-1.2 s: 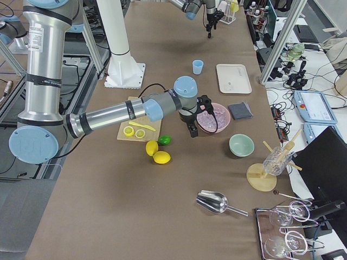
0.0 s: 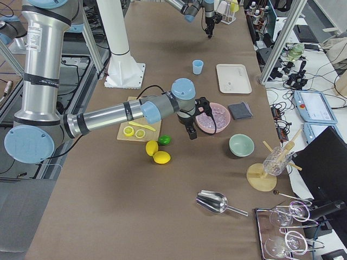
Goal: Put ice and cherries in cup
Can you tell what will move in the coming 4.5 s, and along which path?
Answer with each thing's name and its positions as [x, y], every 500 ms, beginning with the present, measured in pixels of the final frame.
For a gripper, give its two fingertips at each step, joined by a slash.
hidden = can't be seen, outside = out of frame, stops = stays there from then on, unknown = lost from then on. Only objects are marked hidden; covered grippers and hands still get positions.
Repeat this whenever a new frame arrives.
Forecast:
dark cherry: [210, 37] [214, 33] [216, 35] [210, 50] [205, 57] [202, 60] [199, 62] [197, 64] stops
robot's left gripper: [210, 35]/[209, 37] [215, 31]/[214, 33] [219, 33]/[218, 35] [211, 51]/[210, 53] [205, 57]/[204, 59] [200, 60]/[199, 62] [198, 62]/[197, 64] [199, 59]/[197, 63] [214, 38]/[213, 43] [219, 6]/[217, 10]

